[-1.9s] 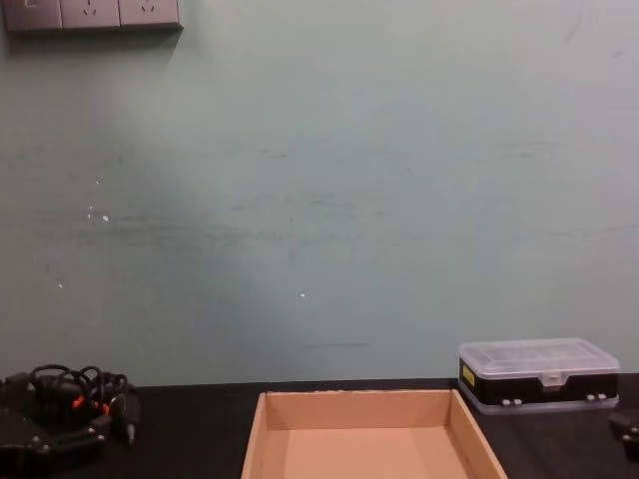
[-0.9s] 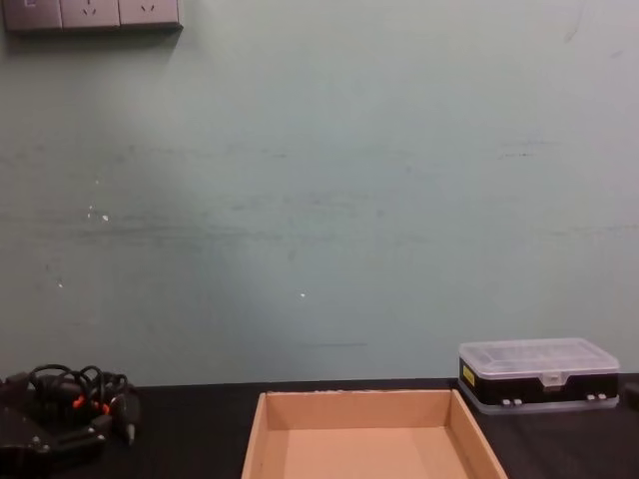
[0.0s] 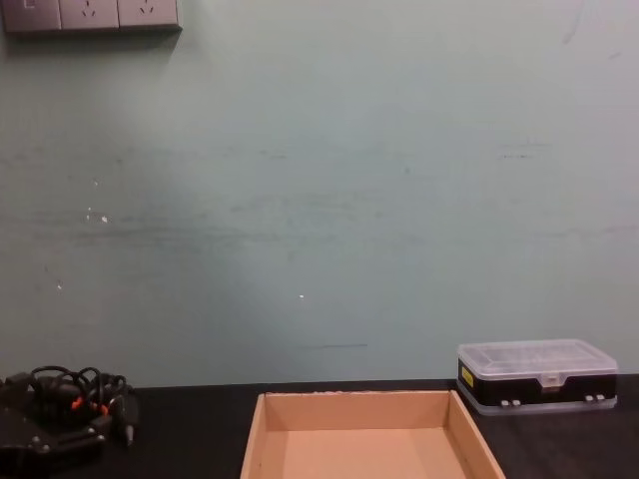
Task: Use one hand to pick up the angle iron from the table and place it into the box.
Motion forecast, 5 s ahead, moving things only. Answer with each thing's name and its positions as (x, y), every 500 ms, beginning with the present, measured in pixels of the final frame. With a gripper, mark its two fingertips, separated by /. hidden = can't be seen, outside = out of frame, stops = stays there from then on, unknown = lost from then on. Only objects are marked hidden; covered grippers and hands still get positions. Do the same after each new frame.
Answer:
silver metal angle bracket: hidden hidden hidden hidden hidden hidden hidden hidden hidden (581, 415) (474, 372)
robot's right gripper: outside outside outside outside outside outside outside outside outside (549, 410)/(608, 387) (433, 368)/(485, 348)

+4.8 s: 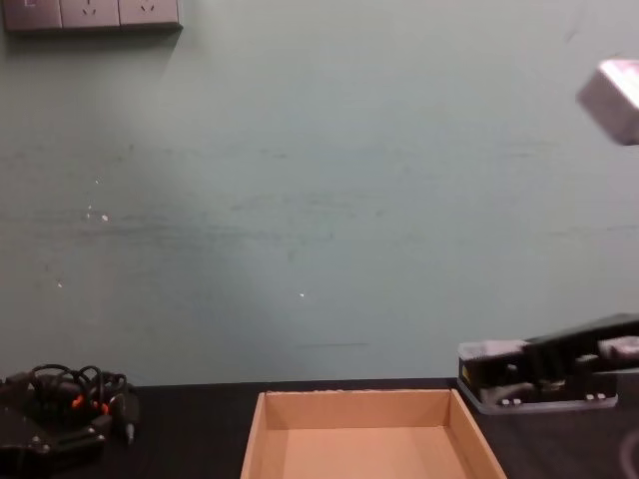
silver metal angle bracket: (504, 371) (428, 372) (402, 405) (401, 431) (409, 449) stops
robot's right gripper: (475, 374)/(528, 352) (396, 373)/(446, 355) (370, 407)/(418, 388) (366, 422)/(414, 403) (359, 424)/(422, 399) (358, 424)/(422, 399) (387, 424)/(452, 396) (431, 474)/(505, 441) outside outside outside

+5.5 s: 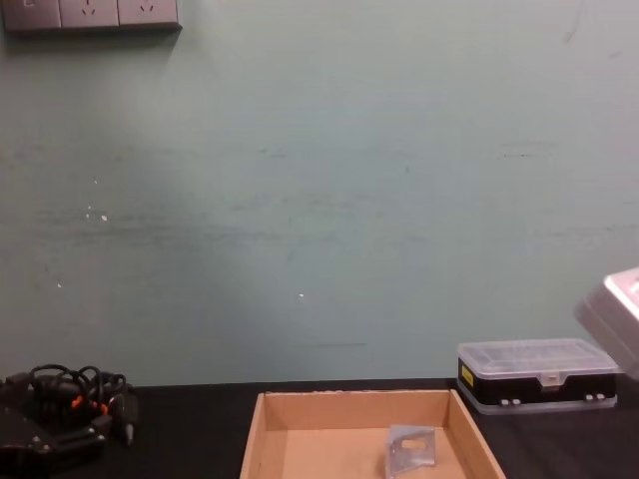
silver metal angle bracket: hidden hidden hidden hidden hidden hidden (411, 438) (375, 415) (351, 437) (347, 454) (344, 461)
robot's right gripper: outside outside outside outside outside outside (379, 442)/(429, 417) (336, 405)/(382, 385) (313, 434)/(357, 412) (311, 435)/(356, 413) (304, 439)/(364, 409)

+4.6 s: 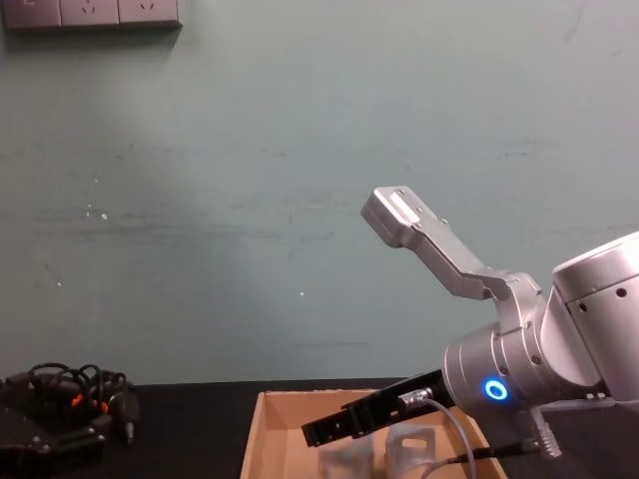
robot's right gripper: (310, 436)/(358, 412) (304, 438)/(365, 409) (308, 437)/(368, 405) (320, 434)/(379, 390) outside/(390, 430) outside outside outside outside outside outside

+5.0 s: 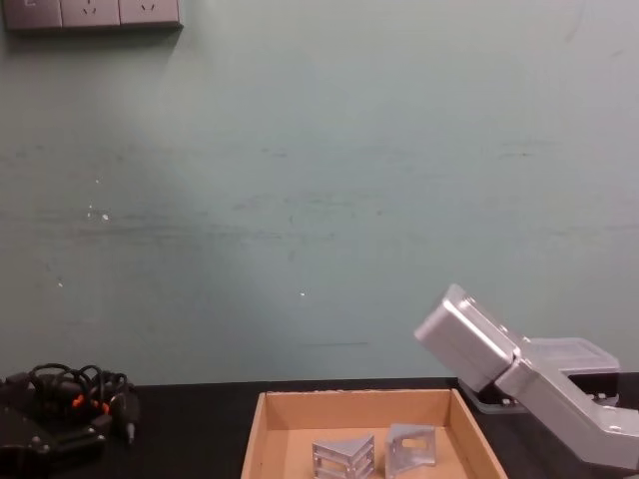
silver metal angle bracket: hidden hidden hidden hidden (316, 471) (364, 470) (412, 469) (420, 476) stops
robot's right gripper: outside outside outside outside (302, 446)/(326, 415) (379, 475)/(404, 449) outside/(430, 458) outside/(433, 454) outside/(438, 439) (395, 458)/(446, 413) (423, 421)/(483, 374)

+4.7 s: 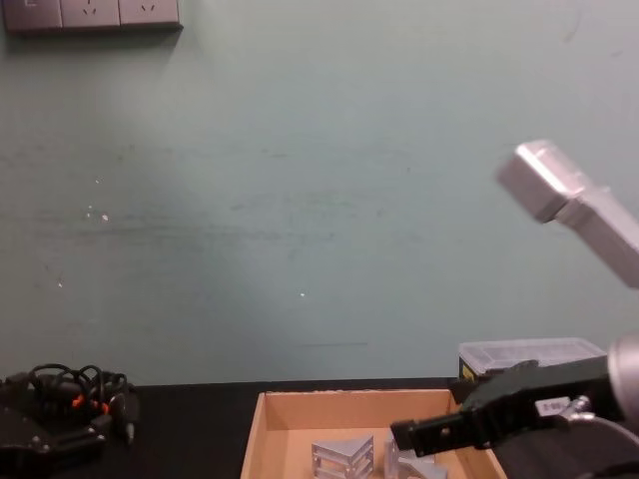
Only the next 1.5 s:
robot's right gripper: (399, 438)/(453, 394) (448, 425)/(513, 376) (453, 430)/(521, 379) (453, 429)/(521, 378)

